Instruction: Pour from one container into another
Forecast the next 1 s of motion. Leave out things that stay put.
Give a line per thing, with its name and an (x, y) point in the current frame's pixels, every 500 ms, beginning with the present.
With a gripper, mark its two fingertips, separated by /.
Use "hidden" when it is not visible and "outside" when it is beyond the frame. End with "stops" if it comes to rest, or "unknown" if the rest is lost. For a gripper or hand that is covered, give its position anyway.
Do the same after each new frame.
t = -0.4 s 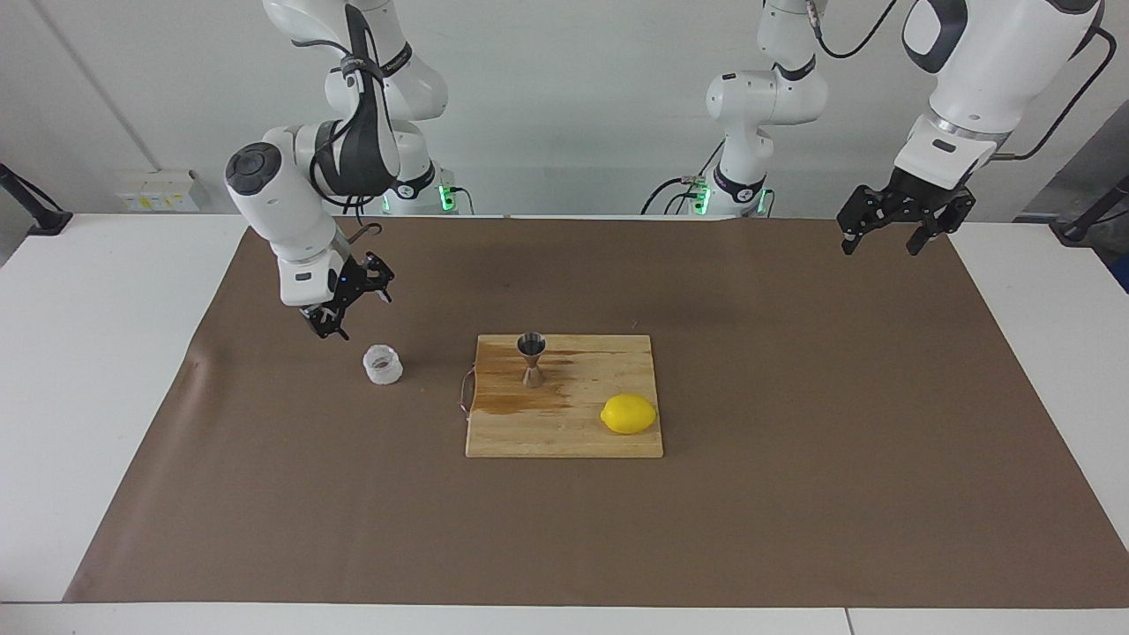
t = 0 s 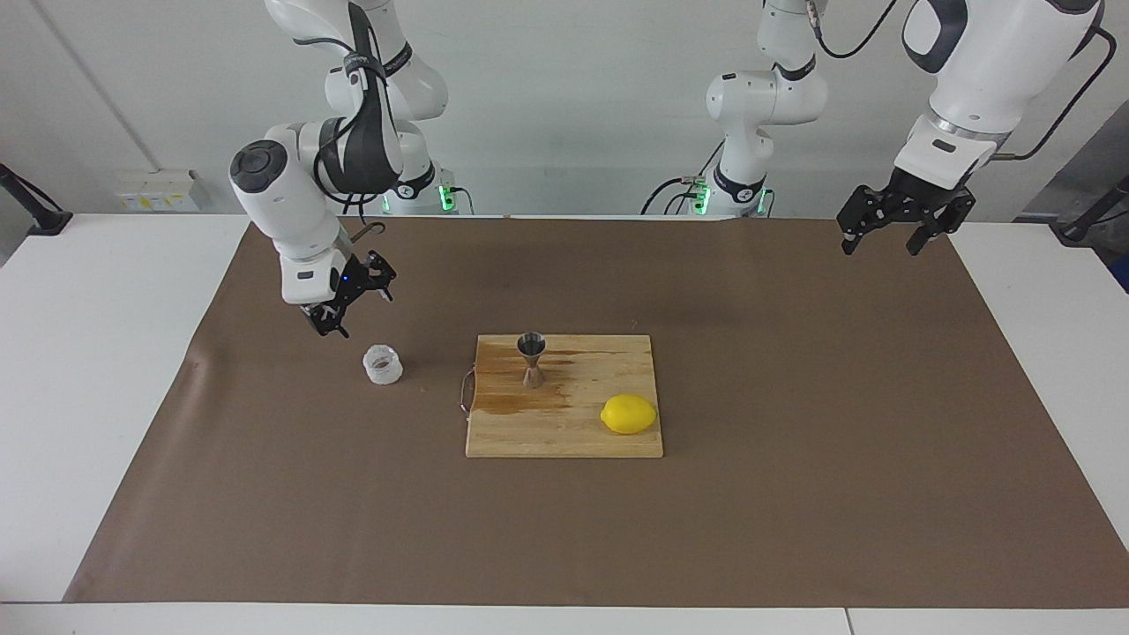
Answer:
robot's right gripper: (336, 300)/(390, 292) (294, 261)/(351, 268) (279, 228)/(338, 235)

